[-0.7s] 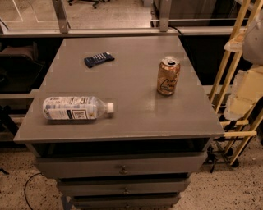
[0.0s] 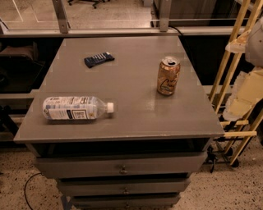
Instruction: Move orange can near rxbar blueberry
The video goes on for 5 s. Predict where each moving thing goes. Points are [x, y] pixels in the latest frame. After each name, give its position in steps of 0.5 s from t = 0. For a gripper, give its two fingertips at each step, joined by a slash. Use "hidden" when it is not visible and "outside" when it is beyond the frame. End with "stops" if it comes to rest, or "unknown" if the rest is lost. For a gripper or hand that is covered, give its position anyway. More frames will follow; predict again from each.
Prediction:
orange can: [168, 76] [168, 76] [168, 76] [168, 76] [168, 76] [168, 75] [169, 72] [172, 65] [164, 61] [143, 55] [121, 50]
yellow-padded robot gripper: [227, 117]/[227, 48] [216, 113]/[224, 58] [201, 105]/[213, 58] [185, 95]/[198, 54] [169, 85]/[182, 50] [161, 81]/[171, 54] [159, 75]/[168, 55] [162, 66]/[172, 48] [154, 62]/[163, 43] [134, 56]/[143, 37] [112, 51]/[121, 31]

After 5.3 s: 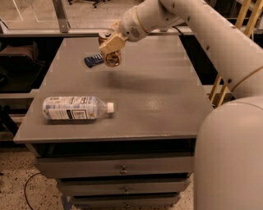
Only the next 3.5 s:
orange can: [110, 48] [108, 48] [109, 50] [109, 52] [108, 51] [107, 52] stops
yellow-padded robot gripper: [101, 50]/[109, 30] [99, 48]/[107, 30] [100, 50]/[108, 32] [101, 52]/[108, 34] [100, 52]/[107, 34] [98, 55]/[107, 35] [99, 59]/[108, 35] [100, 64]/[109, 34]

